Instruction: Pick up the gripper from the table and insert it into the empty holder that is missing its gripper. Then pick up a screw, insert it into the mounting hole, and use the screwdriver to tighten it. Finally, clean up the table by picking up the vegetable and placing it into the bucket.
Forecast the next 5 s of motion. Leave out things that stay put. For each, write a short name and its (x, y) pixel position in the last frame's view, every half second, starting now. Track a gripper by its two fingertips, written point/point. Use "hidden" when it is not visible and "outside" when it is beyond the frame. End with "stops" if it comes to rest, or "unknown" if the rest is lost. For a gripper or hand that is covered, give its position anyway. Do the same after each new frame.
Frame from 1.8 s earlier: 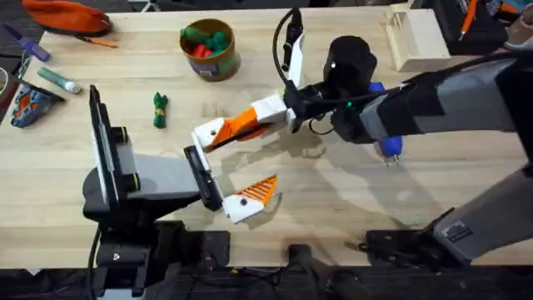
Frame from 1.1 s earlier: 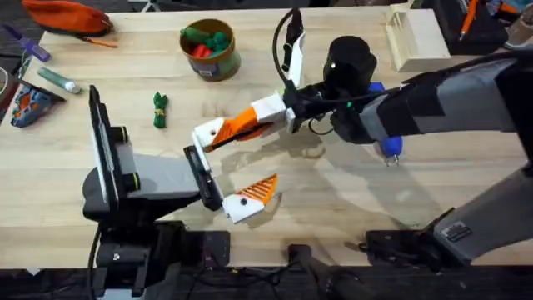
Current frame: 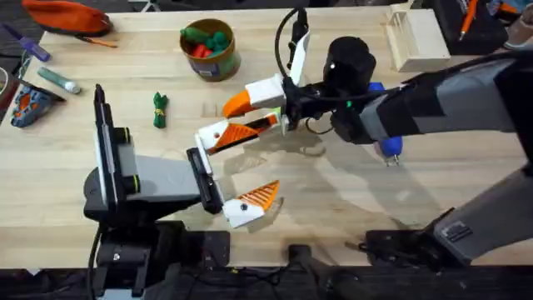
right gripper: (223, 114)/(244, 136) (258, 104)/(273, 116) (294, 93)/(303, 97) (311, 92)/(318, 87) (300, 104)/(312, 93) (292, 115)/(309, 98) (294, 113)/(307, 100) (294, 111)/(302, 103) (294, 109)/(299, 104) stops

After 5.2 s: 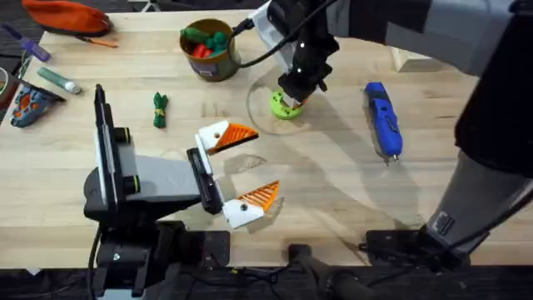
right gripper: (294, 108)/(298, 105) (298, 95)/(302, 92) (303, 76)/(307, 73) (296, 71)/(301, 68) (260, 100)/(265, 98) (228, 126)/(233, 123) (219, 135)/(223, 133) stops

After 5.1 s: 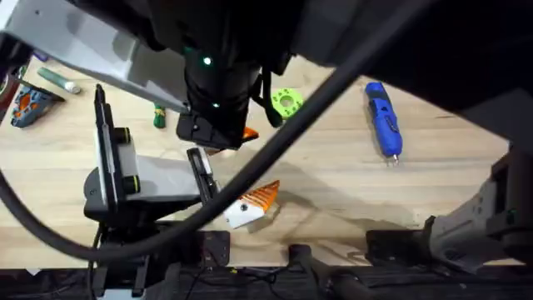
right gripper: (215, 135)/(219, 133) (215, 136)/(219, 133) (215, 136)/(219, 133) (215, 136)/(219, 134) (215, 137)/(219, 134) (215, 137)/(219, 134) (215, 137)/(219, 134) (215, 137)/(220, 133) (230, 128)/(236, 122) (249, 116)/(255, 107) (268, 104)/(275, 93)

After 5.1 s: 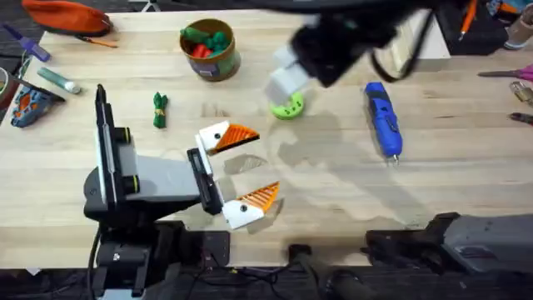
orange ribbed gripper finger: (235, 137) (235, 137) (235, 137) (235, 137) (235, 137) (245, 158) stops
small black screw: (217, 136) (217, 136) (217, 136) (217, 136) (217, 136) (226, 159) stops
left gripper: (260, 136)/(280, 181) (260, 136)/(280, 181) (260, 136)/(280, 181) (260, 136)/(280, 181) (260, 136)/(280, 181) (268, 156)/(269, 158) stops
right gripper: (272, 102)/(279, 90) (311, 102)/(317, 95) (350, 103)/(356, 99) (348, 100)/(354, 96) (348, 100)/(354, 96) (348, 100)/(354, 96) (351, 100)/(356, 96) (373, 100)/(384, 97) (369, 104)/(391, 100) (365, 108)/(398, 104) (361, 112)/(406, 107)

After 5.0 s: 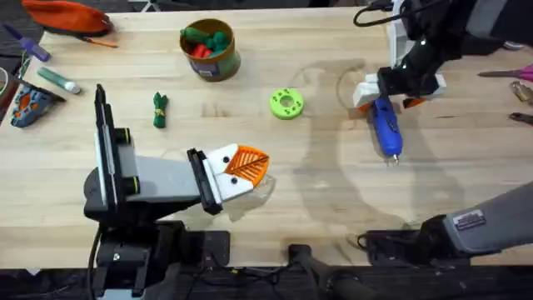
blue electric screwdriver: (384, 121) (384, 121) (385, 120) (386, 119) (385, 107) (376, 52) (363, 7) (334, 7) (304, 19) (273, 40) (244, 59)
right gripper: (361, 112)/(406, 107) (359, 116)/(399, 112) (363, 116)/(397, 113) (369, 113)/(397, 111) (374, 111)/(397, 110) outside outside outside outside outside (228, 42)/(230, 25)

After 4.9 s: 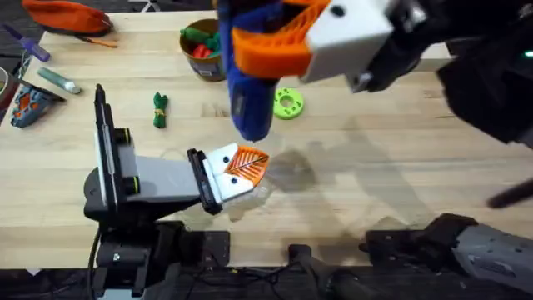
blue electric screwdriver: (249, 57) (224, 67) (199, 77) (185, 83) (188, 86) (189, 88) (188, 89) (187, 91) stops
right gripper: (232, 36)/(235, 22) (210, 65)/(213, 37) (187, 95)/(191, 53) (175, 113)/(179, 63) (179, 114)/(182, 66) (180, 115)/(183, 68) (180, 116)/(182, 69) stops

